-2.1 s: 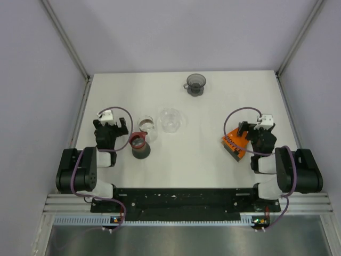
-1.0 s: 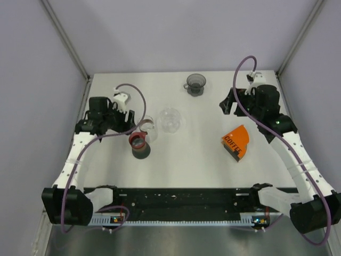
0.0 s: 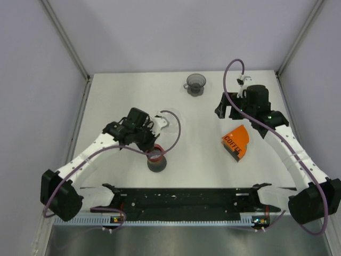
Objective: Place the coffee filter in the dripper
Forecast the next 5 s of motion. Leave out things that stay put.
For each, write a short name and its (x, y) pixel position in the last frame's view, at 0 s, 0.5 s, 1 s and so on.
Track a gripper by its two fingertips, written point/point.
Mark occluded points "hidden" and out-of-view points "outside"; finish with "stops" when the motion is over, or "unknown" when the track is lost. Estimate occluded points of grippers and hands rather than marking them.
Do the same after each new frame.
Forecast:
red-rimmed dark carafe: (156, 158) (174, 148) (181, 143) stops
clear dripper: (171, 120) hidden hidden (171, 120) (171, 119) (172, 113) (181, 97) (183, 119) (183, 127) stops
left gripper: (152, 148)/(149, 149) (177, 134)/(171, 138) (191, 122)/(181, 131) (164, 98)/(153, 105) (135, 94)/(122, 95) (134, 95)/(121, 96) (134, 95)/(121, 97) (134, 96)/(122, 97) stops
right gripper: (219, 117)/(233, 119) (219, 119)/(233, 120) (219, 118)/(232, 119) (197, 101)/(209, 100) (174, 116)/(184, 113) (180, 110)/(182, 109) (188, 94)/(191, 96) (187, 115)/(190, 115) (186, 123)/(189, 122) (183, 124)/(190, 121) (203, 121)/(216, 120)

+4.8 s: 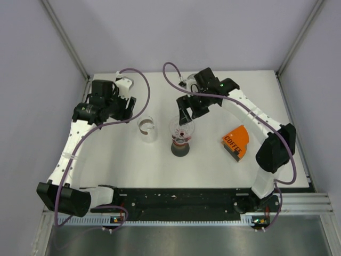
orange coffee filter box: (236, 142) (236, 142) (236, 142) (224, 139) (217, 138) (223, 116) (225, 94) (196, 89) (168, 95) (159, 103) (152, 110)
brown paper filter: hidden hidden hidden hidden hidden hidden (229, 79) (198, 85) (168, 94) (159, 102) (152, 110)
left gripper: (135, 98)/(122, 99) (136, 99)/(123, 99) (137, 100)/(124, 100) (137, 100)/(125, 100) (137, 100)/(125, 100) (137, 98)/(124, 98) (144, 98)/(133, 86) (150, 93)/(133, 72) (150, 90)/(132, 73) (146, 94)/(137, 86) (142, 99)/(139, 96)
right gripper: (181, 125)/(193, 118) (236, 115)/(250, 122) (237, 134)/(247, 140) (229, 136)/(236, 140) (223, 135)/(226, 137) (226, 116)/(229, 119) (224, 99)/(228, 103) (198, 98)/(202, 102) (174, 105)/(177, 109) (165, 110)/(168, 116) (158, 115)/(160, 123)

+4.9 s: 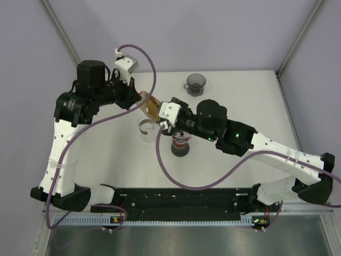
orange coffee filter box: (153, 108) (150, 113) (146, 118) (143, 123) (143, 126) (145, 128) stops
brown paper filter: (153, 108) (150, 113) (147, 119) (144, 124) (144, 128) (146, 131) stops
left gripper: (142, 98)/(140, 95) (139, 102)/(137, 99) (137, 107)/(135, 104) (134, 111)/(132, 108) (133, 114)/(131, 111) stops
right gripper: (159, 113)/(162, 121) (155, 120)/(156, 128) (151, 126)/(150, 136) (146, 133)/(145, 144) (145, 133)/(145, 142) (147, 129)/(149, 134) (150, 122)/(151, 126) (152, 125)/(152, 130) (154, 136)/(153, 143) (153, 135)/(153, 141) (153, 133)/(153, 139)

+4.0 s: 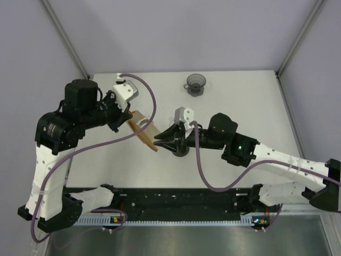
orange coffee filter box: (144, 130) (144, 130) (145, 129) (145, 128) (146, 128) (146, 127) (147, 126) (147, 126) (146, 124) stops
brown paper filter: (146, 134) (146, 133) (147, 132) (147, 131) (148, 130) (148, 129) (149, 128) (149, 127) (148, 125) stops
right gripper: (154, 137)/(153, 143) (153, 135)/(153, 141) (153, 133)/(153, 139) (152, 130)/(153, 137) (152, 128)/(152, 135) (151, 126)/(152, 132) (150, 124)/(152, 130) (150, 122)/(151, 128) (151, 119)/(152, 127) (152, 117)/(153, 127) (152, 115)/(157, 125)

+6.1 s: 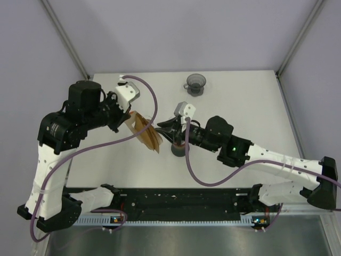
right gripper: (157, 124)/(155, 130) (159, 128)/(157, 134) (161, 132)/(158, 138) (161, 135)/(158, 140) (159, 137)/(156, 143) (158, 137)/(156, 142) (160, 138)/(157, 143) (162, 144)/(158, 150) (162, 144)/(157, 150) (161, 141)/(157, 146) (160, 142)/(158, 145)

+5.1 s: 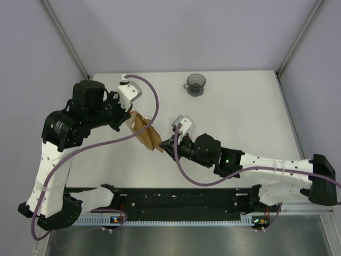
orange coffee filter box: (143, 130) (138, 123) (122, 114) (114, 106) (120, 121) (122, 127) stops
brown paper filter: (151, 137) (159, 137) (164, 128) (168, 123) (166, 124) (164, 125) (163, 127) (159, 129) (154, 132) (156, 123) (161, 109)
left gripper: (131, 116)/(131, 113) (126, 111)/(127, 108) (108, 113)/(107, 110) (98, 102)/(96, 100) (107, 113)/(105, 113) (115, 117)/(107, 118) (117, 115)/(105, 116) (128, 117)/(119, 110) (138, 122)/(132, 110) (139, 122)/(132, 110) (140, 116)/(129, 104)
right gripper: (160, 143)/(159, 145) (170, 143)/(169, 146) (176, 135)/(175, 137) (179, 131)/(178, 132) (177, 131)/(176, 132) (176, 132)/(175, 134) (175, 133)/(174, 135) (173, 134)/(171, 136) (169, 135)/(168, 138) (170, 128)/(168, 130) (172, 118)/(171, 120)

